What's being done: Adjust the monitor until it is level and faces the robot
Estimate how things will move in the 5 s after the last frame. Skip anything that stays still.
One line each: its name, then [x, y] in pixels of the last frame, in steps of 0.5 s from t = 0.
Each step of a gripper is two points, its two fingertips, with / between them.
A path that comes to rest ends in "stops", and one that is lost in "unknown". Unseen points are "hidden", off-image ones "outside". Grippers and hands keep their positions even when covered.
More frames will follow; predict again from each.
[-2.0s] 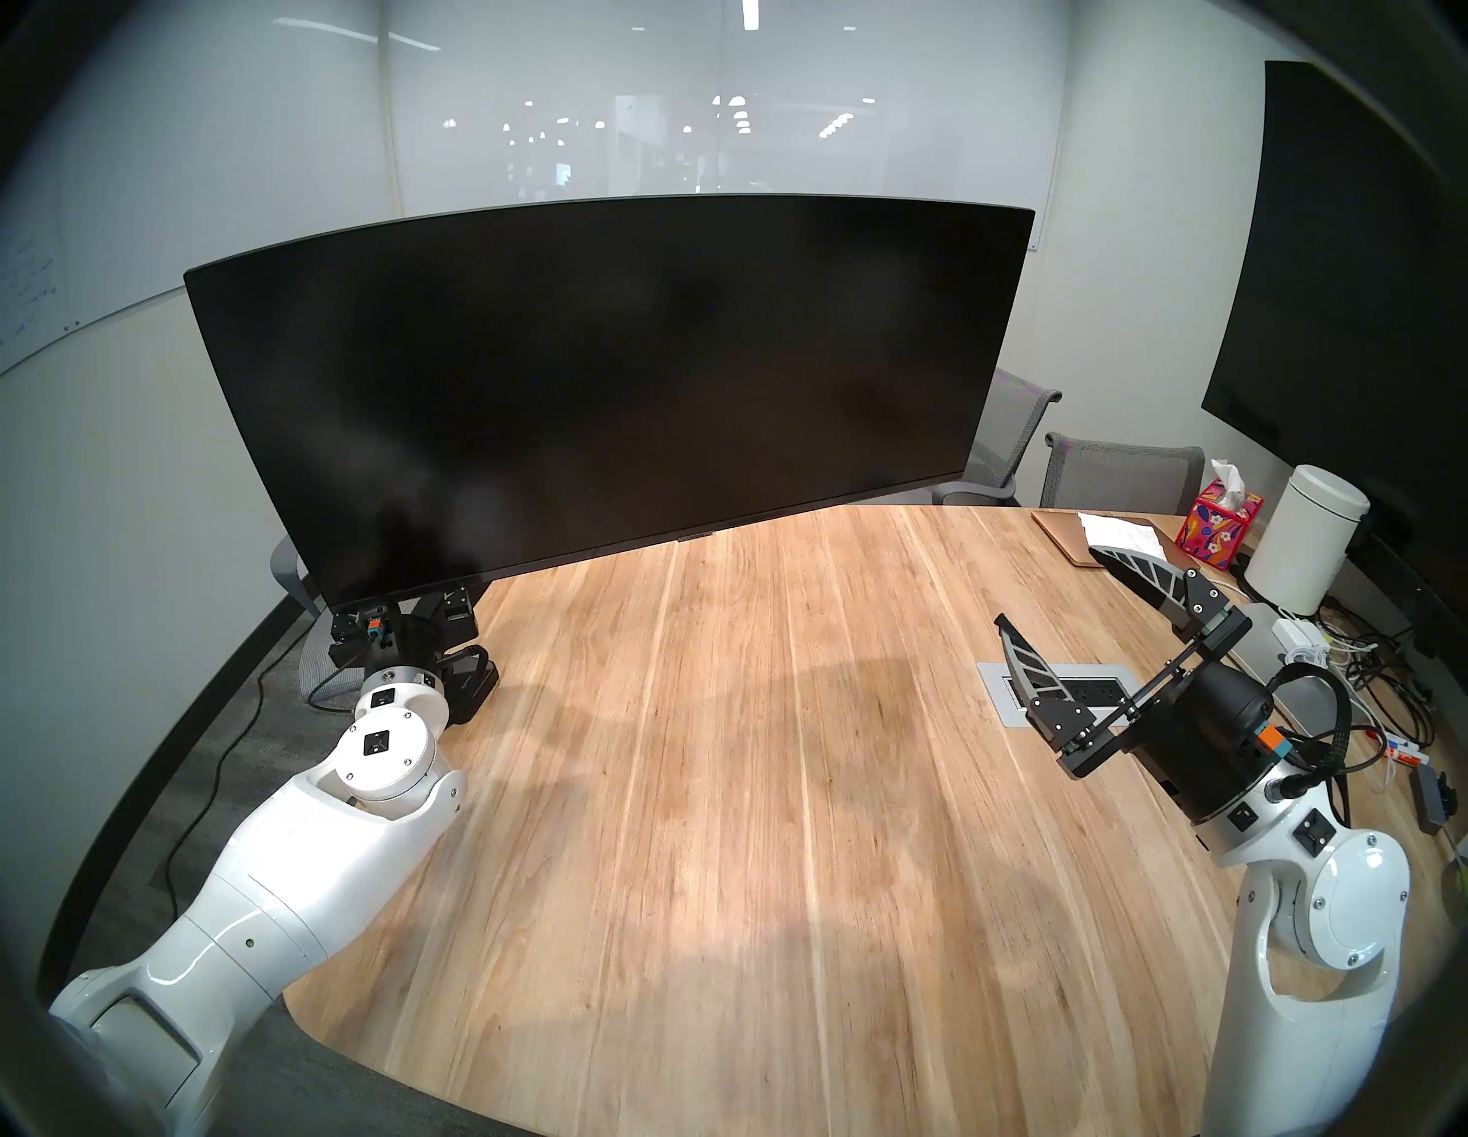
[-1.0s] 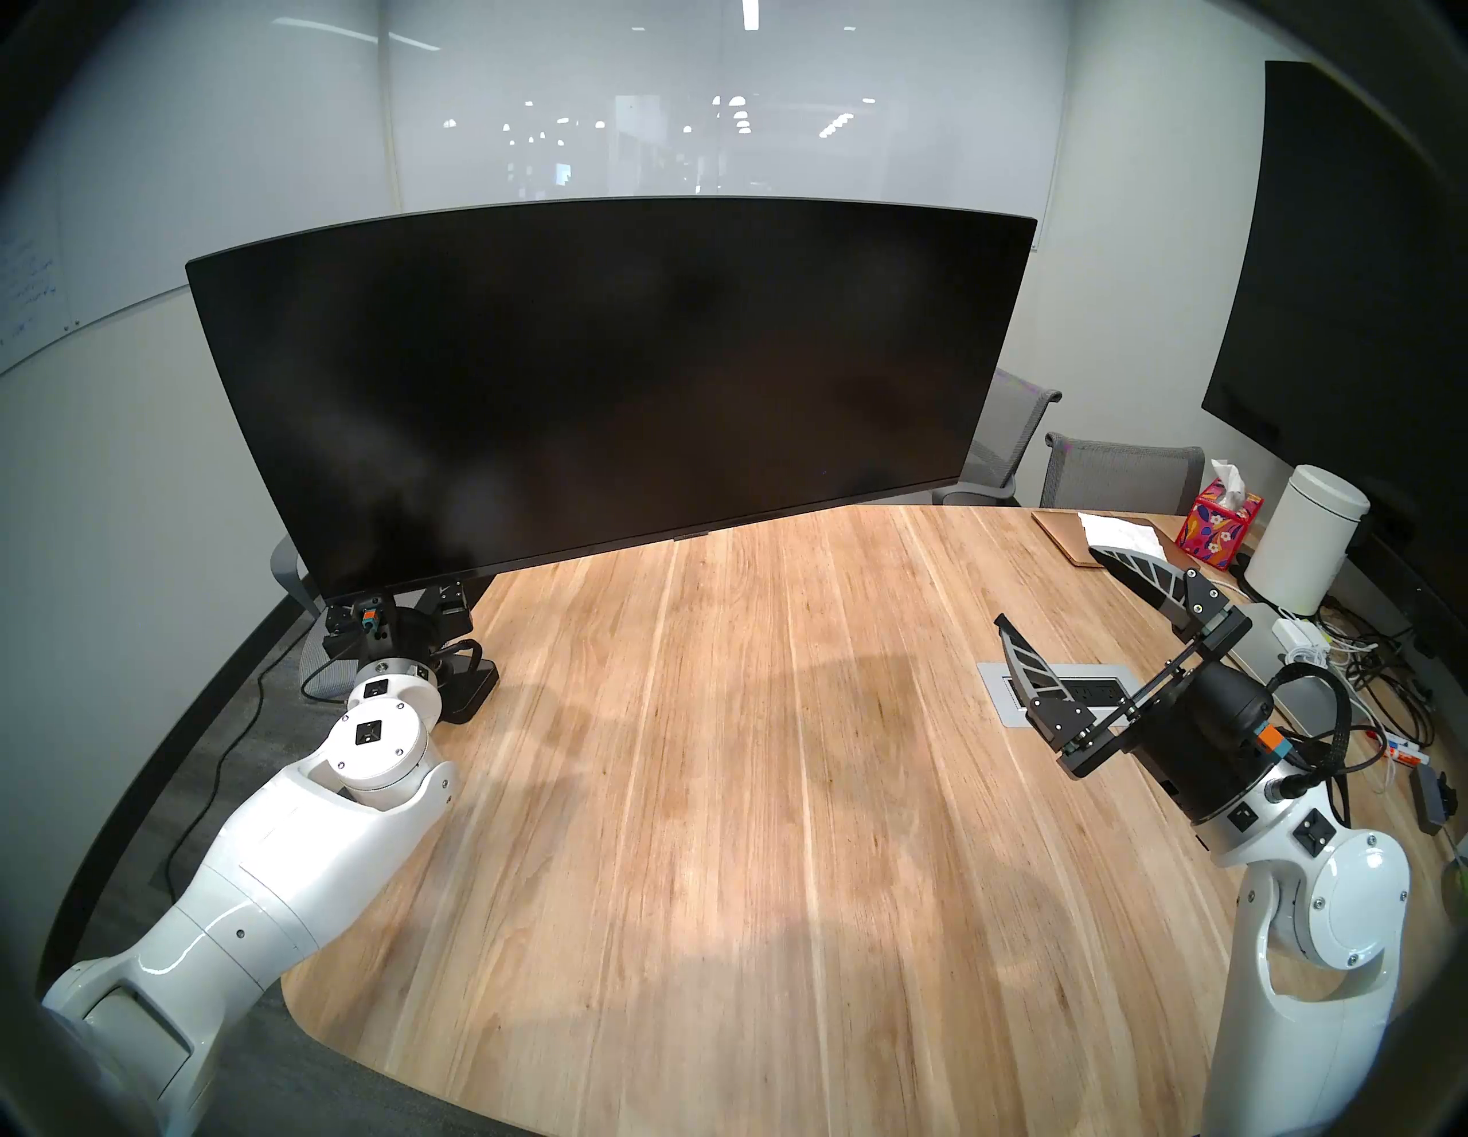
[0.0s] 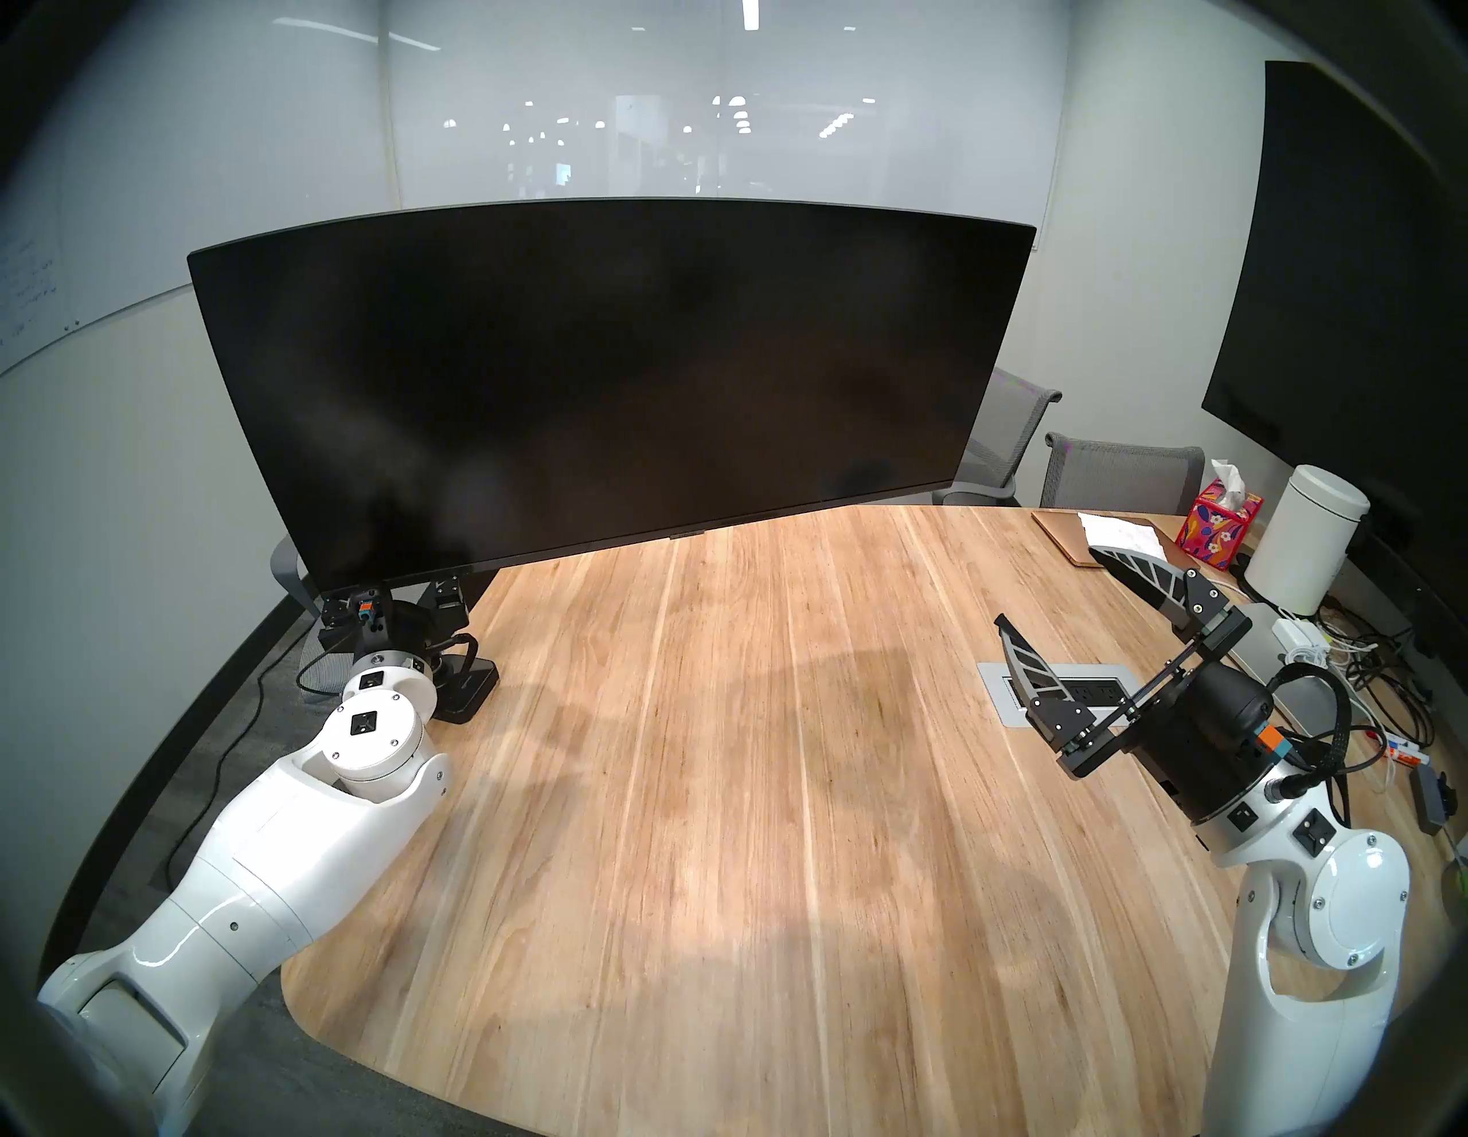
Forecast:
robot's left gripper: [362, 569]/[432, 556] [359, 566]/[429, 553] [359, 565]/[429, 552] [359, 567]/[429, 553] [360, 569]/[430, 556] [363, 571]/[434, 557] [376, 576]/[446, 563] [391, 605]/[461, 592] [399, 606]/[475, 593] [374, 617]/[459, 604] [304, 565]/[405, 550]

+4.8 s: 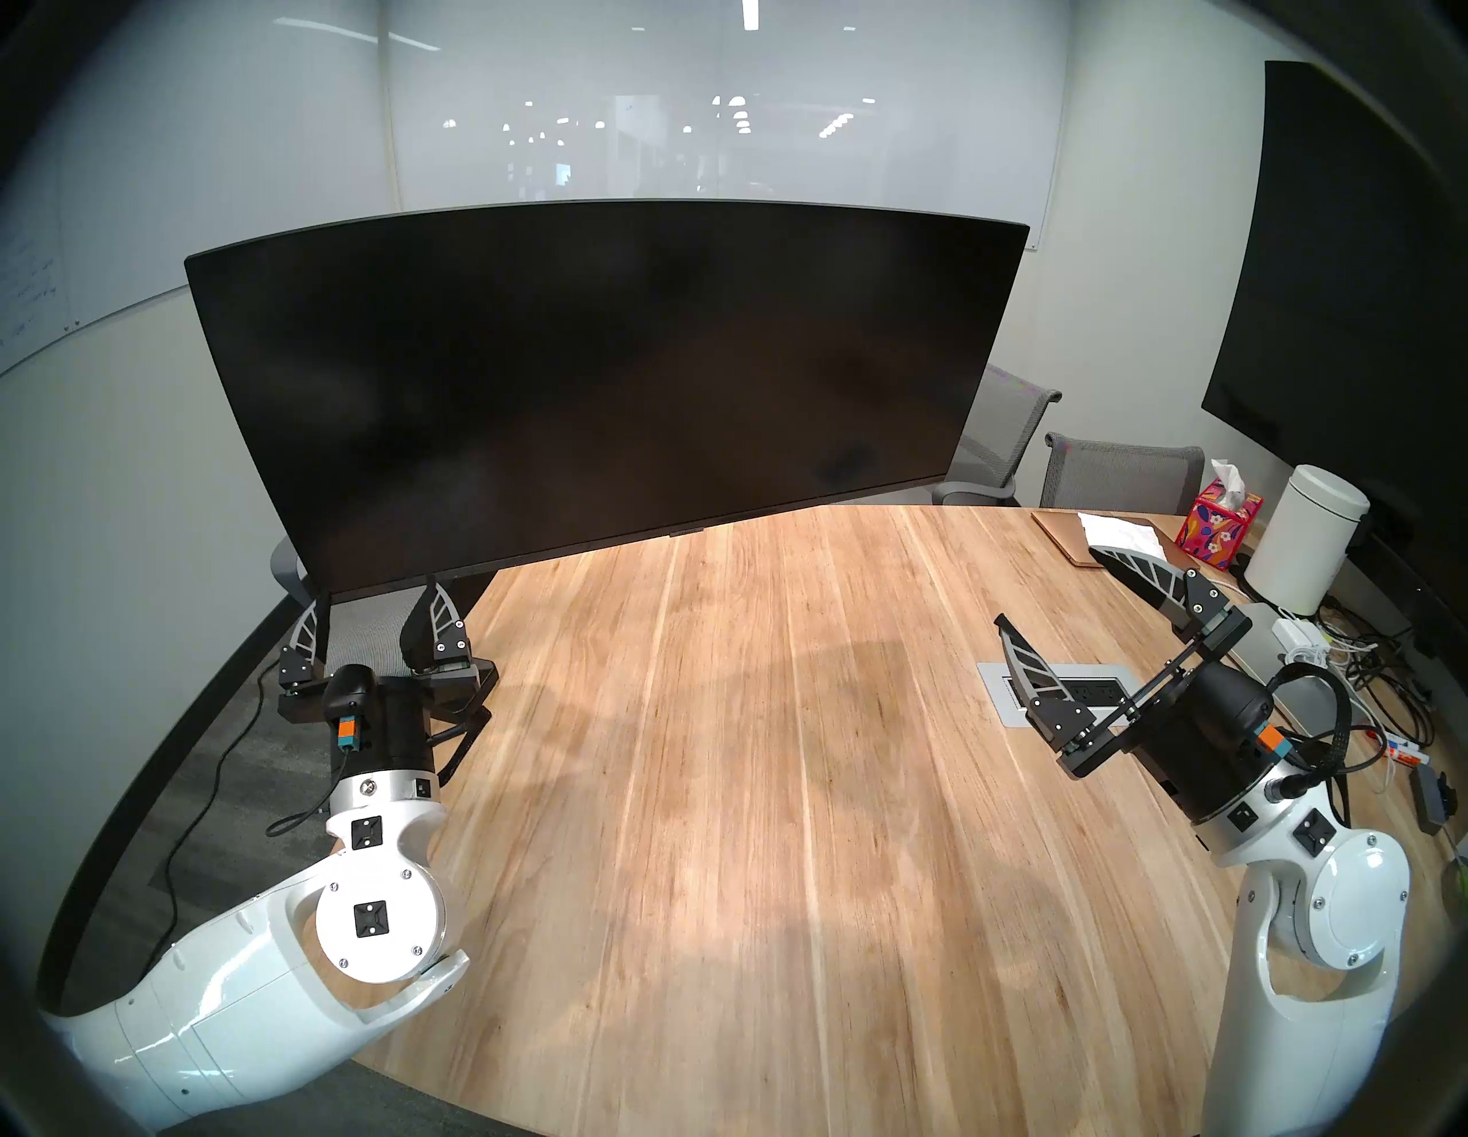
robot's left gripper: [328, 587]/[424, 573] [284, 544]/[389, 528] [259, 491]/[367, 478] [263, 453]/[371, 443] [242, 429]/[351, 416] [194, 422]/[300, 403] [216, 434]/[319, 423] [262, 419]/[366, 415] [277, 417]/[378, 410] [279, 399]/[379, 390] [268, 395]/[367, 382]

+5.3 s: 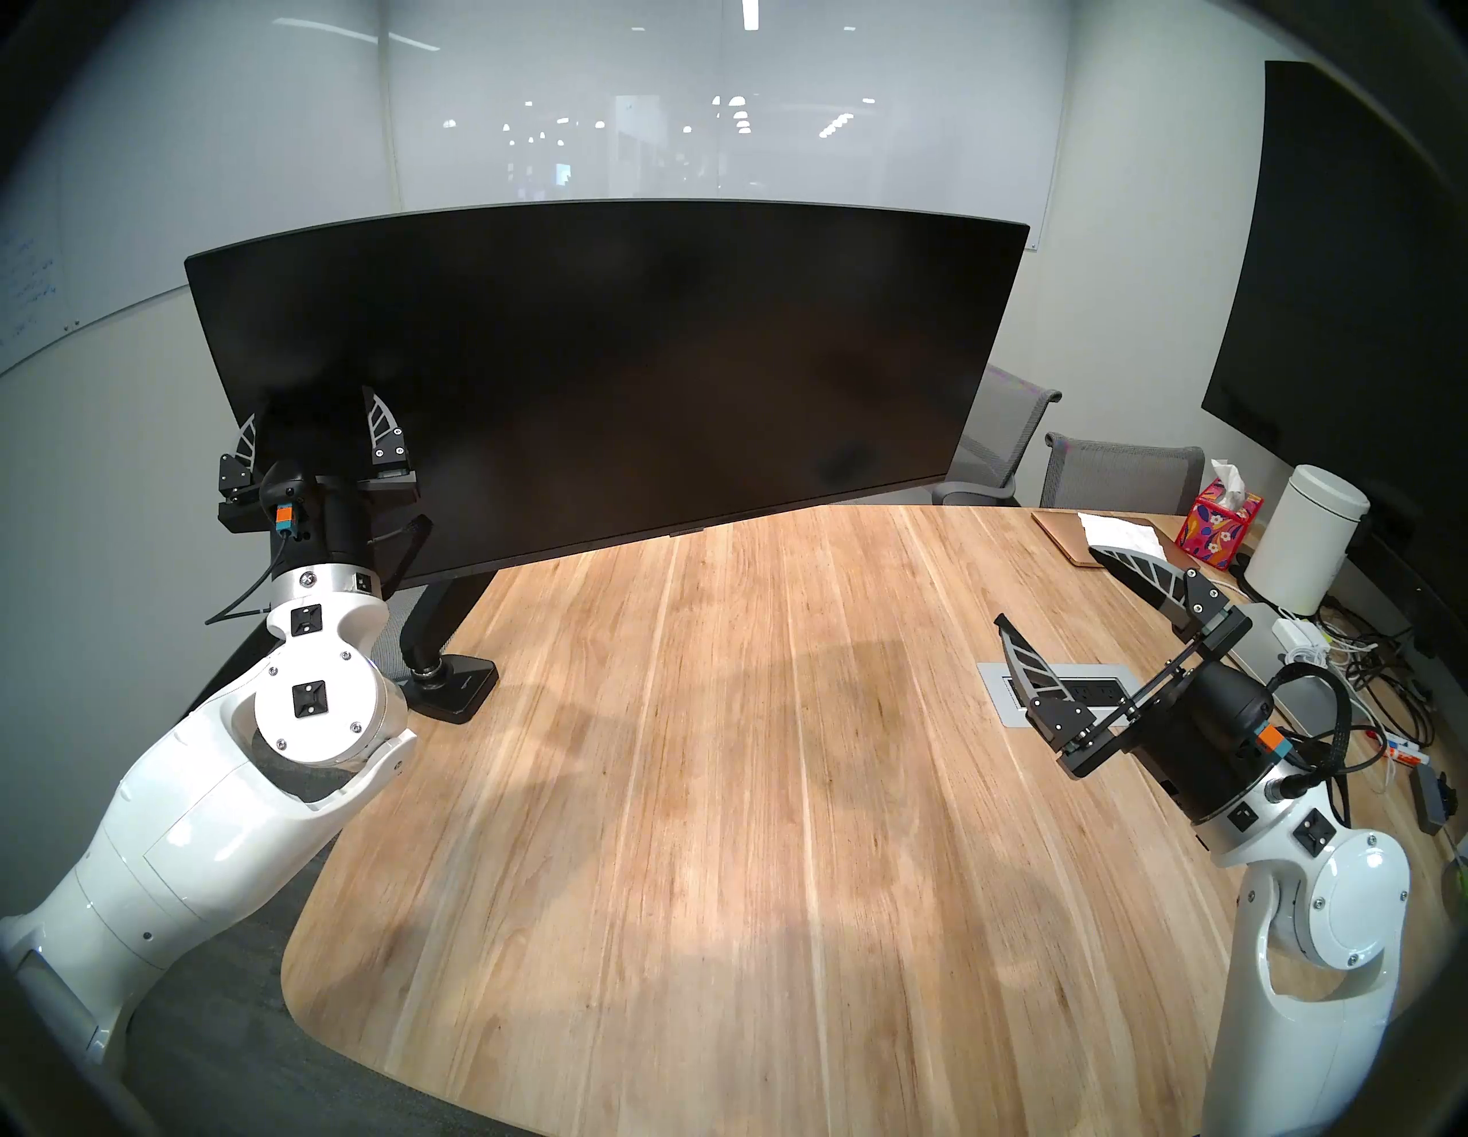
black widescreen monitor: [615, 390] [620, 387] [622, 385] [622, 384] [628, 381] [632, 379] [636, 377] stops
robot's left gripper: [264, 401]/[360, 386] [268, 396]/[362, 384] [273, 395]/[367, 383] [292, 402]/[385, 392] stops

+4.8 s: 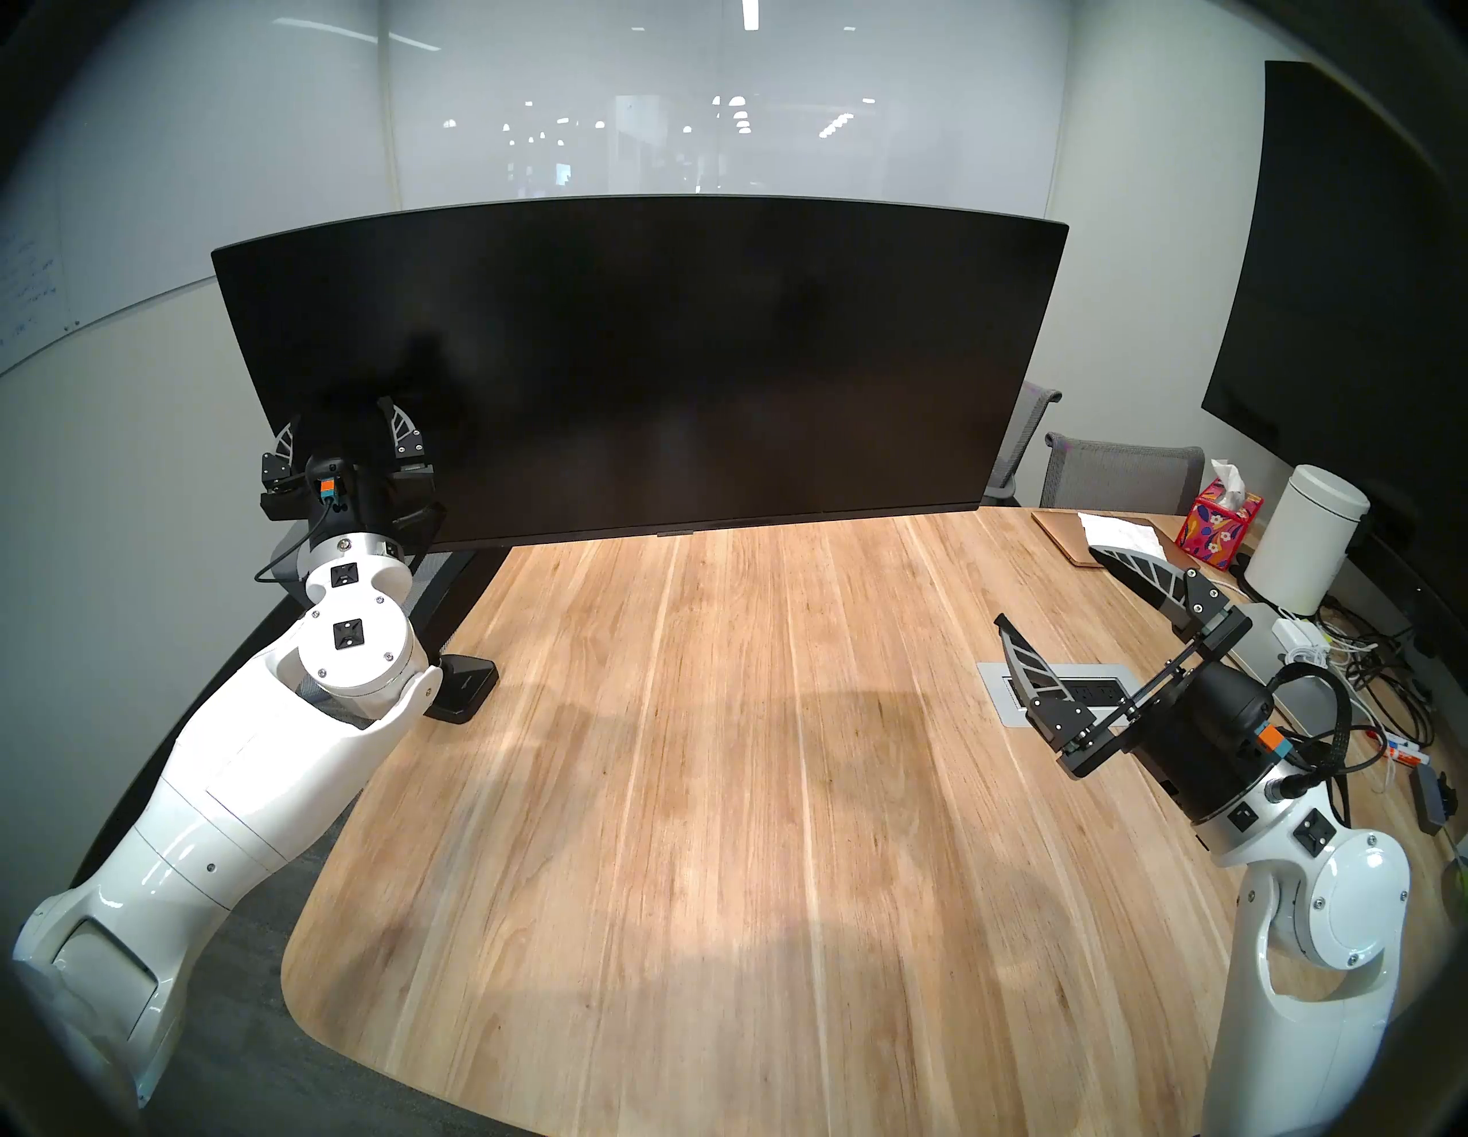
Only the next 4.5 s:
robot's left gripper: [297, 412]/[381, 399] [299, 409]/[382, 396] [300, 409]/[382, 397] [298, 409]/[380, 395] [300, 430]/[385, 419] [312, 467]/[402, 459] [367, 552]/[463, 556] [388, 598]/[495, 617] [469, 615]/[563, 651] [483, 615]/[576, 652]

